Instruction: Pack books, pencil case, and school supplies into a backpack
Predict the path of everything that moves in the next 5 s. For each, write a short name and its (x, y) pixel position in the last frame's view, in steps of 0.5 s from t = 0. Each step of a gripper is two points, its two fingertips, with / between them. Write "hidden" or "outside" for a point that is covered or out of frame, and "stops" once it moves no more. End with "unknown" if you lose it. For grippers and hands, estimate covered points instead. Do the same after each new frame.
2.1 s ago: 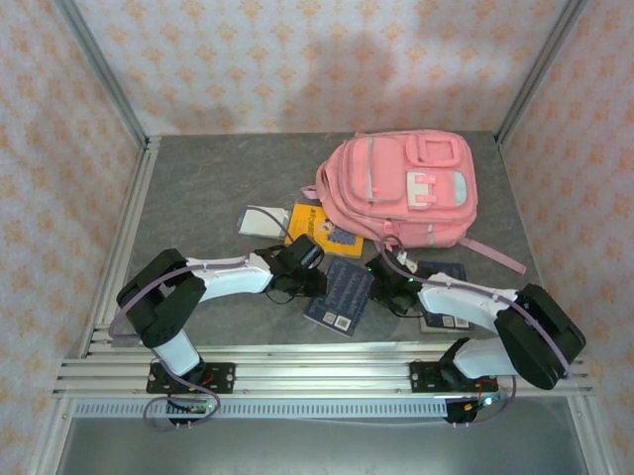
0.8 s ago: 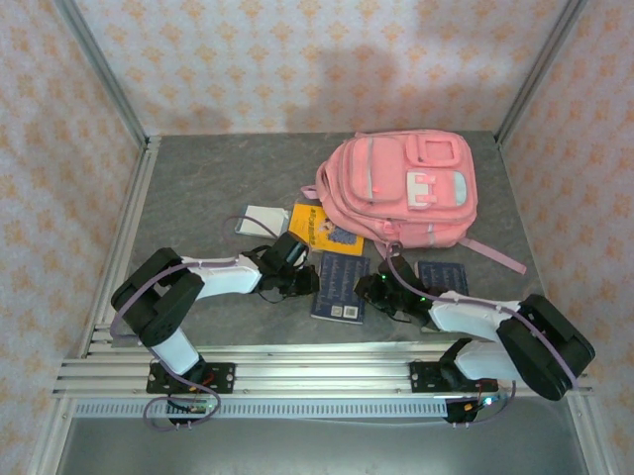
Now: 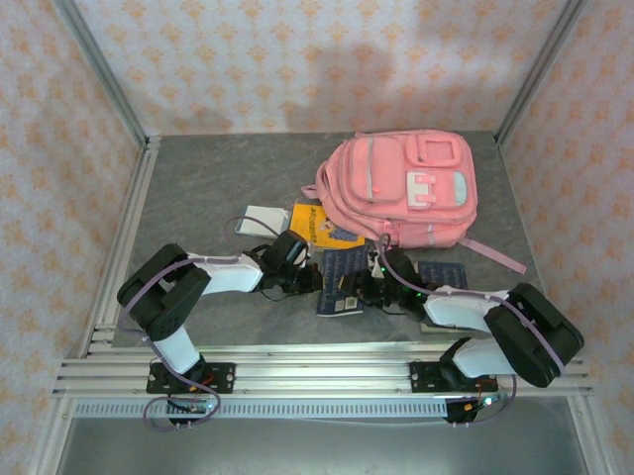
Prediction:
dark blue book: (343, 282) (347, 278) (369, 250) (363, 240) (352, 240) (345, 238) (349, 242) (361, 240) (356, 240) (349, 245) (285, 238)
robot's left gripper: (324, 291)/(326, 291) (319, 293)/(323, 293) (303, 277)/(325, 262) (317, 271)/(332, 253) (322, 258)/(326, 252) (316, 250)/(317, 250) (321, 255)/(321, 254) (324, 262)/(333, 252) (331, 264)/(338, 255) (332, 253)/(333, 252) (273, 247)/(274, 246)
robot's right gripper: (334, 293)/(340, 295) (339, 292)/(341, 293) (355, 261)/(356, 262) (345, 251)/(346, 253) (333, 251)/(334, 252) (344, 239)/(349, 246) (348, 243)/(350, 244) (360, 241)/(361, 242) (355, 242)/(355, 243) (348, 246)/(349, 248) (371, 206)/(390, 215)

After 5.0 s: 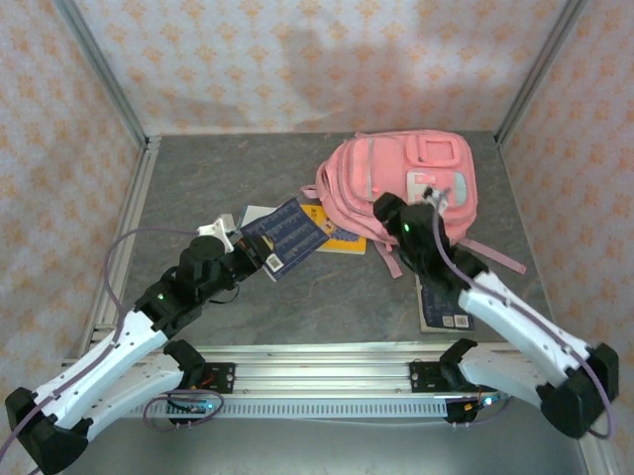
dark blue book: (285, 238) (278, 246) (275, 250) (277, 247) (291, 232) (313, 211) (328, 194) (335, 193) stops
pink backpack: (398, 188) (398, 188) (398, 189) (395, 194) (390, 202) (391, 205) (387, 207) stops
robot's left gripper: (272, 247)/(273, 246) (261, 255)/(263, 255) (263, 256)/(265, 256) (265, 254)/(267, 253) (280, 231)/(282, 230) (305, 215)/(306, 214) (325, 195)/(326, 194) (333, 194)/(334, 193) stops
robot's right gripper: (370, 205)/(390, 213) (352, 169)/(369, 172) (351, 165)/(352, 165) (362, 167)/(362, 167) (369, 175)/(369, 175) (366, 173)/(366, 173) (352, 181)/(368, 182) (337, 196)/(357, 191) (342, 198)/(352, 195) (334, 203)/(351, 197) (330, 208)/(349, 201)

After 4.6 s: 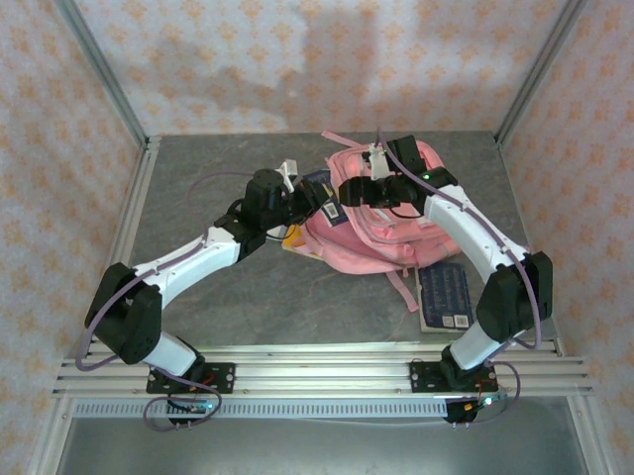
dark blue book: (337, 194) (336, 196) (336, 199) (337, 197) (339, 191) (362, 191) (389, 193) hidden (401, 194) hidden hidden
pink backpack: (383, 209) (384, 209) (385, 209) (386, 209) (386, 210) (386, 210) (386, 210) (396, 203) (406, 192) (410, 192) (414, 191)
robot's left gripper: (334, 197)/(335, 195) (333, 200)/(334, 198) (333, 202)/(334, 201) (332, 202)/(333, 201) (326, 195)/(328, 194) (346, 190)/(347, 188) (370, 188)/(371, 187) (389, 199)/(401, 187) (335, 205)/(349, 188) (305, 221)/(322, 207) (290, 237)/(309, 226)
robot's right gripper: (333, 203)/(351, 197) (329, 210)/(349, 202) (333, 213)/(347, 206) (352, 204)/(352, 204) (371, 180)/(371, 180) (370, 179)/(370, 179) (368, 178)/(368, 178) (371, 176)/(371, 176) (389, 154)/(389, 154) (374, 145)/(377, 145) (385, 164)/(405, 166)

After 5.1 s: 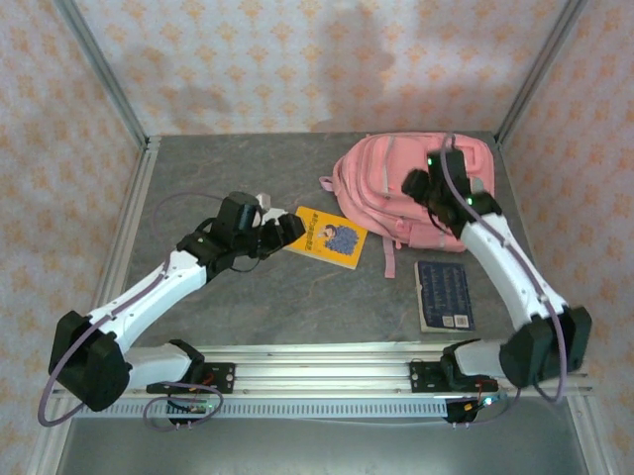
dark blue book: (444, 296) (419, 287) (393, 279) (362, 288) (354, 291) (355, 291) (350, 293) (345, 295) (341, 294) (338, 292) (346, 282)
yellow book: (326, 237) (323, 235) (321, 234) (304, 229) (299, 228) stops
small white notepad: (265, 222) (262, 220) (259, 218) (244, 208) (240, 205) stops
robot's left gripper: (288, 243)/(307, 233) (300, 267)/(321, 261) (296, 273)/(317, 266) (294, 280)/(315, 274) (320, 279)/(335, 274) stops
robot's right gripper: (400, 185)/(419, 189) (417, 272)/(434, 283) (368, 263)/(385, 269) (330, 281)/(349, 282) (363, 277)/(381, 279) (362, 283)/(378, 285) (349, 292)/(363, 292) (347, 291)/(360, 294) (345, 288)/(357, 291) (338, 284)/(348, 288) (344, 282)/(345, 282)

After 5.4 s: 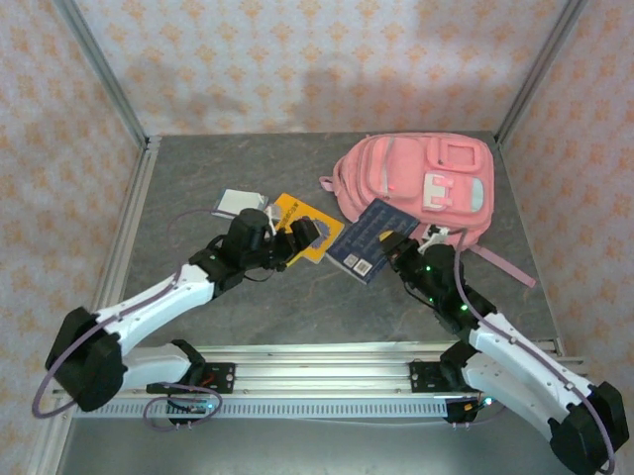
dark blue book: (372, 240) (363, 217) (359, 213) (346, 214) (300, 223) (272, 237) (280, 233) (289, 234) (317, 225) (348, 212) (364, 203)
pink backpack: (415, 191) (415, 191) (415, 191) (415, 191) (415, 191) (415, 191) (415, 192) (412, 199) (406, 208) (400, 215) (398, 216)
yellow book: (299, 228) (299, 228) (299, 228) (299, 228) (299, 228) (299, 228) (299, 228) (299, 230) (299, 241) (293, 245) (293, 245)
robot's left gripper: (305, 254)/(323, 238) (324, 255)/(337, 234) (328, 232)/(332, 222) (334, 222)/(335, 220) (272, 226)/(273, 225) (255, 235)/(257, 234) (264, 228)/(267, 227) (272, 230)/(274, 230) (302, 218)/(304, 218) (337, 205)/(338, 204) (354, 199)/(355, 198)
robot's right gripper: (373, 241)/(374, 243) (369, 217)/(370, 219) (355, 216)/(355, 217) (357, 215)/(358, 217) (376, 206)/(391, 215) (376, 171)/(386, 173) (365, 159)/(371, 160) (377, 174)/(377, 174) (380, 179)/(380, 179) (370, 180)/(384, 183) (351, 193)/(365, 192)

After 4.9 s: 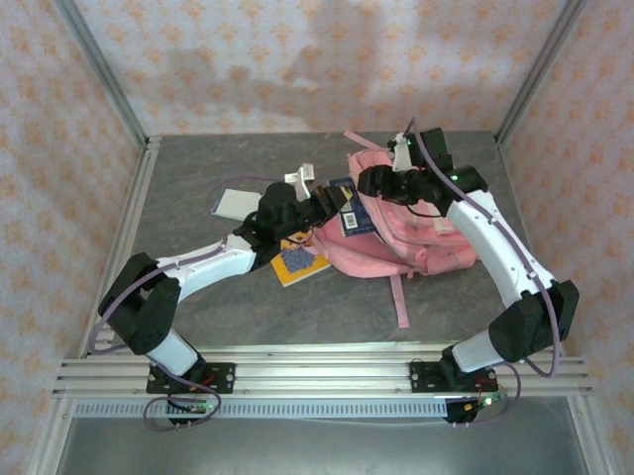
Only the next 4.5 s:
dark blue book: (364, 203) (365, 205) (363, 206) (366, 213) (389, 201) (402, 203) (402, 206) hidden hidden hidden
robot's left gripper: (353, 198)/(355, 197) (354, 199)/(355, 198) (352, 201)/(353, 201) (350, 207)/(352, 206) (370, 202)/(371, 201) (399, 207)/(407, 201) (370, 200)/(384, 191) (297, 236)/(314, 230) (240, 264)/(258, 256) (228, 275)/(245, 266)
robot's right gripper: (352, 190)/(367, 189) (359, 196)/(361, 196) (370, 187)/(370, 187) (386, 175)/(386, 175) (377, 181)/(377, 181) (376, 179)/(376, 179) (388, 179)/(388, 179) (364, 192)/(381, 191) (318, 228)/(324, 226) (286, 258)/(286, 258)

